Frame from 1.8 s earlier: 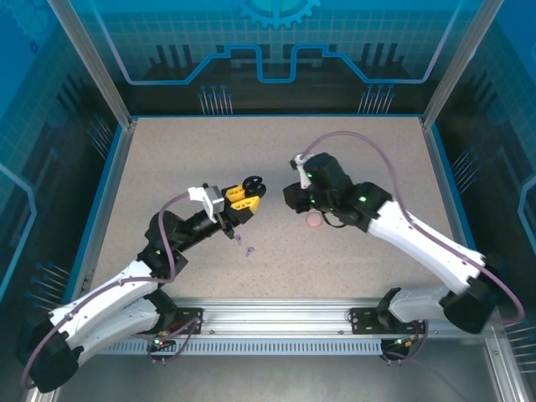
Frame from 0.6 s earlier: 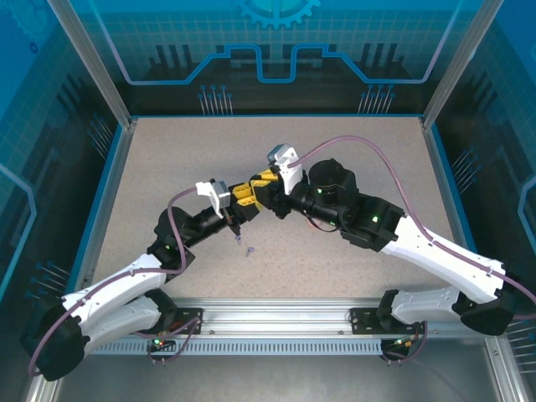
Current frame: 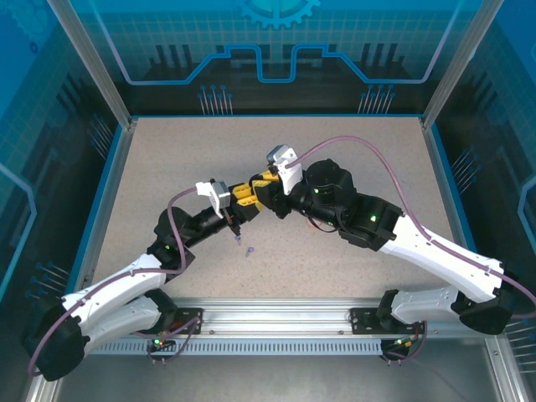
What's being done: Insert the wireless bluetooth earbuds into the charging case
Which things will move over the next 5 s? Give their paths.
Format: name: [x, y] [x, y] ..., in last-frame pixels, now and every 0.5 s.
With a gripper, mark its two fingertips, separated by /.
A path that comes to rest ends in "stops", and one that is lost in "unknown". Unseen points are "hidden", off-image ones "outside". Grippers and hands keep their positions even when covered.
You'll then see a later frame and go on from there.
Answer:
black charging case: [260, 185] [260, 185] [260, 184] [261, 185] [262, 185] [263, 187] [266, 190] [271, 190] [285, 192] [281, 208] [279, 210]
robot's left gripper: [260, 189]/[263, 194] [260, 189]/[263, 194] [260, 189]/[263, 194] [261, 190]/[264, 195] [263, 193]/[266, 198] [264, 193]/[266, 198] [265, 194]/[268, 199] [269, 190]/[273, 194] [282, 193]/[286, 195] [279, 212]/[283, 212] [277, 214]/[284, 214]
robot's right gripper: [255, 183]/[261, 178] [253, 186]/[258, 180] [251, 188]/[259, 179] [268, 177]/[290, 156] [260, 193]/[274, 176] [255, 190]/[263, 179] [261, 194]/[268, 181] [292, 190]/[310, 173] [320, 198]/[350, 182] [327, 201]/[358, 188] [329, 200]/[361, 188]

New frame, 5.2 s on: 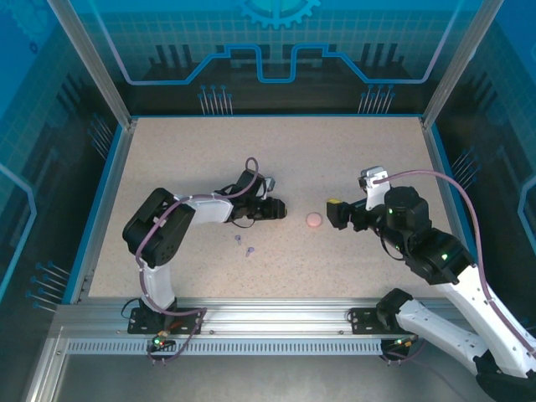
purple charging case: hidden hidden [226, 212] [226, 212] [226, 212] [226, 212] [226, 212] [226, 212] [227, 212] [235, 207] [260, 192]
robot's left gripper: [274, 213]/[283, 212] [263, 206]/[275, 206] [238, 186]/[257, 189] [200, 176]/[230, 184] [186, 180]/[218, 188] [182, 178]/[214, 187] [181, 179]/[214, 187] [181, 179]/[213, 188] [181, 179]/[214, 188] [182, 179]/[214, 187] [195, 174]/[225, 181]
robot's right gripper: [332, 200]/[364, 188] [343, 203]/[376, 197] [338, 206]/[369, 204] [304, 213]/[332, 206] [256, 210]/[274, 193] [239, 217]/[242, 193] [228, 224]/[224, 202] [227, 224]/[224, 206] [228, 222]/[226, 209] [235, 219]/[235, 207] [260, 199]/[263, 185]

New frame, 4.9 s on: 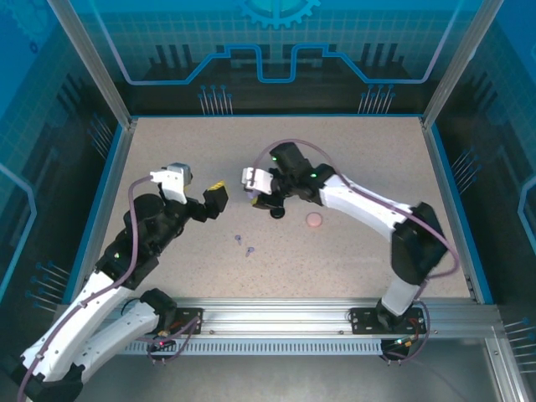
purple charging case: [254, 193] [285, 188] [289, 190] [286, 188] [276, 183] [265, 177] [261, 174] hidden hidden hidden hidden
robot's left gripper: [192, 176]/[223, 183] [228, 175]/[249, 184] [265, 182]/[276, 188] [278, 188]/[286, 192] [284, 189]/[289, 191] [258, 182]/[271, 188] [215, 179]/[236, 184] [209, 179]/[231, 184] stops
robot's right gripper: [254, 200]/[255, 186] [285, 196]/[289, 180] [288, 199]/[292, 182] [285, 198]/[289, 180] [283, 198]/[286, 181] [291, 194]/[297, 172] [277, 181]/[291, 162] [261, 174]/[276, 159] [256, 181]/[276, 171] [248, 184]/[264, 175] [239, 187]/[254, 175]

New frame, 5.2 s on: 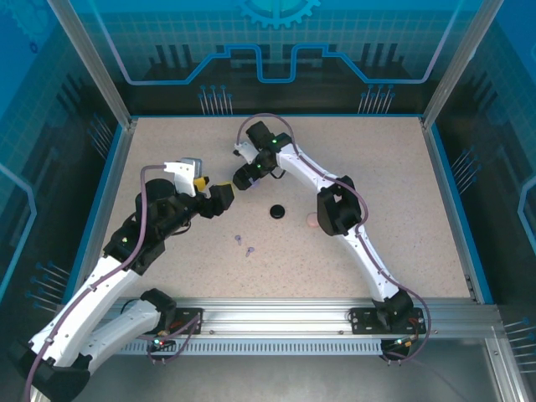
purple charging case: [253, 178] [253, 178] [252, 180] [251, 180] hidden hidden hidden hidden hidden [278, 202] [275, 202]
robot's left gripper: [209, 179]/[231, 184] [209, 180]/[231, 185] [209, 180]/[231, 185] [209, 180]/[231, 185] [209, 180]/[231, 185] [209, 180]/[231, 185] [209, 180]/[231, 185] [209, 183]/[231, 187] [231, 188]/[247, 187] [257, 198]/[268, 197] [271, 201]/[278, 200]
robot's right gripper: [238, 186]/[255, 173] [243, 185]/[262, 171] [244, 187]/[261, 175] [249, 188]/[264, 178] [248, 188]/[262, 178] [246, 186]/[261, 176] [249, 186]/[259, 178] [262, 188]/[271, 180] [280, 202]/[288, 191] [274, 209]/[280, 195] [271, 209]/[277, 194]

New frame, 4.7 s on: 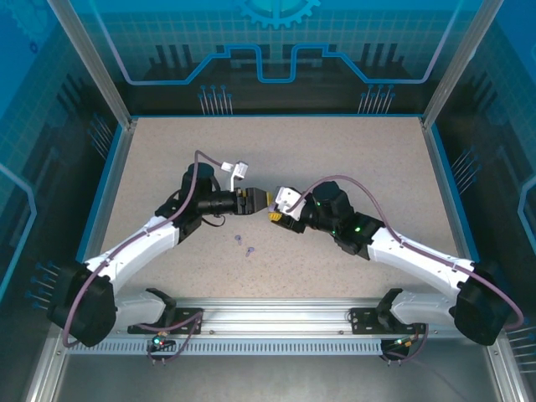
purple charging case: [276, 203] [274, 201] [270, 198] [264, 198] [263, 201] [264, 203] [264, 204] [273, 201] [291, 207] [296, 213] [294, 215]
robot's left gripper: [263, 201]/[273, 200] [274, 202]/[280, 201] [273, 198]/[276, 199] [263, 198]/[265, 202] [263, 199]/[265, 204] [265, 201]/[266, 206] [265, 201]/[267, 209] [259, 197]/[267, 220] [262, 198]/[276, 229] [283, 194]/[294, 227] [295, 198]/[301, 224]
robot's right gripper: [272, 212]/[278, 197] [271, 208]/[277, 193] [273, 214]/[288, 182] [287, 230]/[295, 196] [278, 216]/[279, 193] [272, 212]/[271, 198] [271, 208]/[270, 202] [279, 204]/[280, 200] [297, 208]/[300, 206] [302, 215]/[305, 214] [300, 217]/[302, 216]

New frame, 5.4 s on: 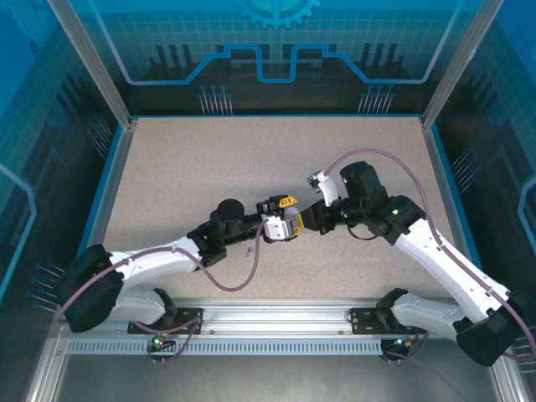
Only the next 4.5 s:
purple charging case: [292, 215] [292, 215] [294, 214] [295, 214] [294, 213] [306, 205] [294, 208] [287, 210] [284, 209] [282, 209]
robot's left gripper: [297, 203]/[301, 224] [298, 205]/[302, 222] [298, 203]/[303, 220] [300, 204]/[305, 221] [300, 203]/[305, 220] [277, 196]/[292, 228] [247, 185]/[262, 186] [270, 201]/[275, 191] [275, 208]/[277, 195] [280, 208]/[281, 198]
robot's right gripper: [299, 217]/[301, 216] [299, 218]/[305, 213] [303, 223]/[309, 213] [297, 219]/[302, 212] [295, 215]/[298, 212] [306, 208]/[310, 204] [298, 205]/[301, 200] [291, 204]/[293, 199] [287, 206]/[289, 201] [286, 207]/[288, 202]

